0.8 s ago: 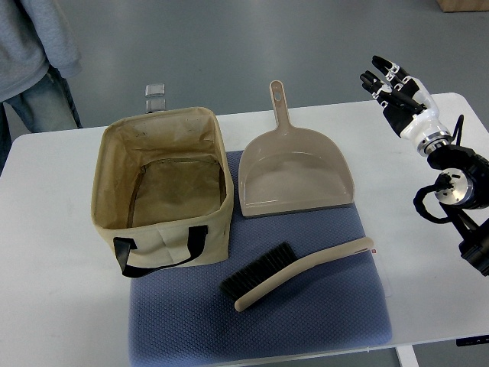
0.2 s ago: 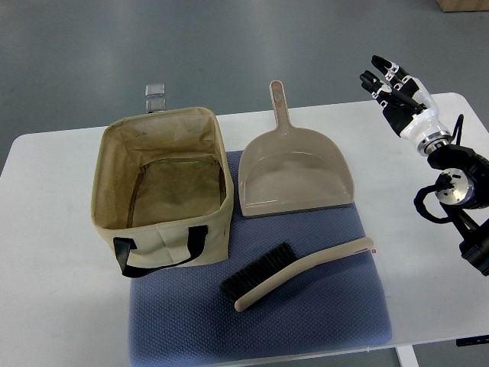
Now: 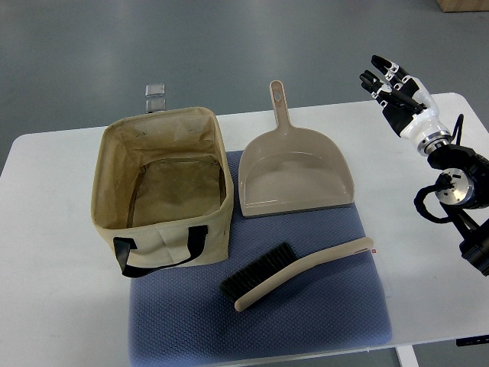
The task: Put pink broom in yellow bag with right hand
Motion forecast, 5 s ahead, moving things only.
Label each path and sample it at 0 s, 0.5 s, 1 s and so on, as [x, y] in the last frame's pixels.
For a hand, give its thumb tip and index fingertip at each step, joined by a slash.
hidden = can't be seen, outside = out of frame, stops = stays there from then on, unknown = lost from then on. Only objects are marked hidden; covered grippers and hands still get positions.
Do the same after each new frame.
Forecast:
pinkish-beige hand broom with black bristles: [290, 271] [290, 271] [290, 271] [290, 271] [290, 271] [290, 271] [290, 271] [289, 267] [298, 214] [305, 109] [207, 105]
white and black five-fingered robot hand: [380, 94]/[373, 58] [386, 91]/[379, 55] [388, 89]/[380, 52] [361, 146]/[339, 103] [333, 203]/[299, 153] [328, 244]/[287, 198] [334, 262]/[297, 230] [331, 250]/[307, 233] [342, 189]/[327, 180] [357, 88]/[342, 75] [259, 73]/[241, 60]

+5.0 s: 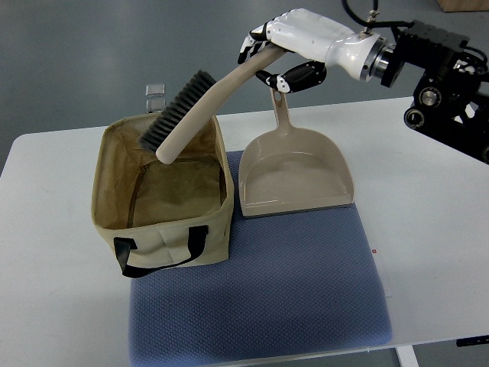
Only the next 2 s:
pinkish-beige hand broom with black bristles: [205, 106] [193, 183] [167, 190] stops
white and black five-fingered robot hand: [257, 73]/[239, 61] [229, 129]/[193, 77] [286, 66]/[280, 19] [336, 85]/[329, 46] [377, 100]/[369, 67]

